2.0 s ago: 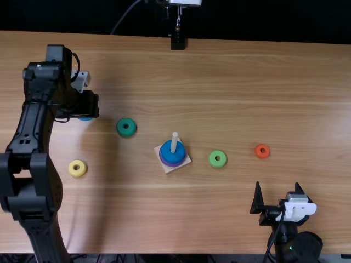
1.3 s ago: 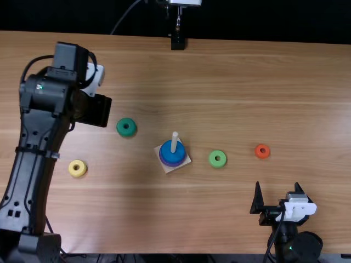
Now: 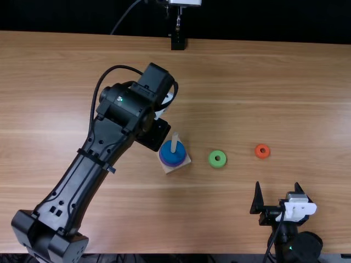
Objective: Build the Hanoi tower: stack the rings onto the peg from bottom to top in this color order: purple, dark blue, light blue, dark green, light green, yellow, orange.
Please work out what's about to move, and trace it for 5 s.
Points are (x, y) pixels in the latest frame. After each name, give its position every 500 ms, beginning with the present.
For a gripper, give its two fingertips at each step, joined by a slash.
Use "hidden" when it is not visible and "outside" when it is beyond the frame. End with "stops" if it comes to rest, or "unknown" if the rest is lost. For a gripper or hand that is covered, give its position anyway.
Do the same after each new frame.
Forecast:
robot's left gripper: (133, 125)/(157, 137) (150, 130)/(173, 143) (159, 129)/(182, 141) (161, 129)/(184, 141) (161, 130)/(184, 142) (162, 131)/(185, 143) (159, 130)/(188, 145) (155, 110)/(188, 123) (119, 102)/(156, 110) (93, 120)/(129, 124) (99, 131)/(132, 137)

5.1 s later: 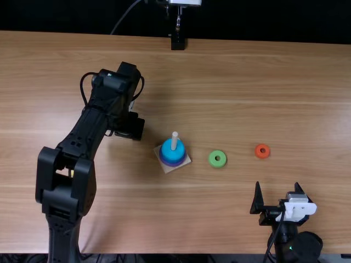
dark green ring: hidden (126, 127) (126, 127) (126, 127) (128, 127) (129, 127) (127, 129) (122, 130) (119, 121) (139, 122) (156, 132)
robot's left gripper: (100, 131)/(132, 138) (106, 126)/(137, 133) (111, 125)/(141, 131) (113, 129)/(143, 135) (117, 128)/(143, 133) (120, 123)/(140, 126) (119, 123)/(138, 126) (111, 126)/(131, 128) (109, 116)/(132, 117) (129, 118)/(153, 118) (147, 128)/(170, 131)

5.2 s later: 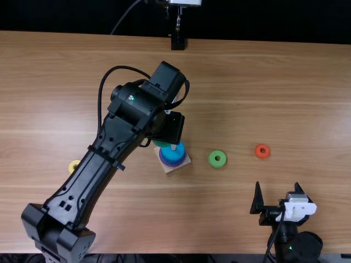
dark green ring: (163, 136) (169, 132) (175, 134) (174, 140) (173, 146) stops
robot's left gripper: (153, 129)/(176, 133) (158, 125)/(181, 129) (166, 127)/(189, 130) (164, 127)/(190, 131) (158, 123)/(191, 128) (126, 94)/(161, 92) (66, 119)/(103, 114) (58, 147)/(97, 151) (58, 175)/(95, 179) (60, 179)/(96, 183) (60, 182)/(96, 186)

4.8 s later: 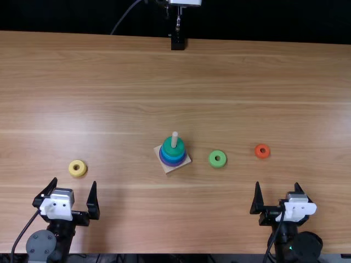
robot's right gripper: (257, 183)/(294, 183) (257, 183)/(294, 183) (257, 183)/(294, 183) (257, 183)/(294, 183) (258, 182)/(295, 182) (268, 174)/(312, 172) (249, 156)/(287, 155) (209, 166)/(243, 162) (202, 164)/(234, 161) (206, 158)/(236, 159) (204, 157)/(234, 158)

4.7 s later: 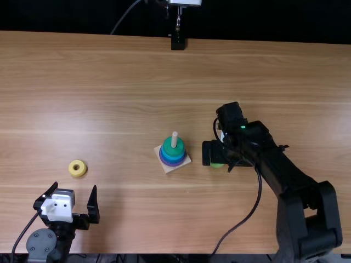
light green ring: (217, 159) (220, 159) (221, 159) (221, 159) (220, 159) (219, 159) (217, 156) (210, 150) hidden (182, 135) (175, 134)
robot's right gripper: (205, 158)/(235, 158) (209, 154)/(237, 154) (209, 157)/(232, 155) (209, 157)/(231, 155) (208, 157)/(229, 156) (210, 157)/(227, 157) (204, 151)/(223, 149) (195, 149)/(217, 144) (180, 138)/(202, 132) (169, 133)/(190, 127) (163, 132)/(184, 126)

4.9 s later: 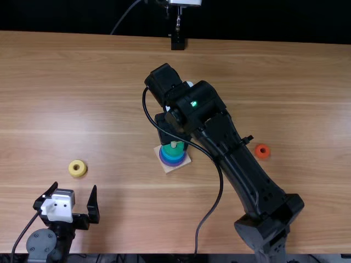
light green ring: (175, 133) (174, 135) (173, 140) (173, 144) stops
robot's right gripper: (164, 132)/(184, 126) (162, 133)/(183, 127) (159, 135)/(183, 128) (152, 130)/(183, 121) (154, 104)/(190, 100) (215, 82)/(252, 86) (277, 122)/(316, 129) (268, 167)/(307, 169) (255, 183)/(291, 182) stops

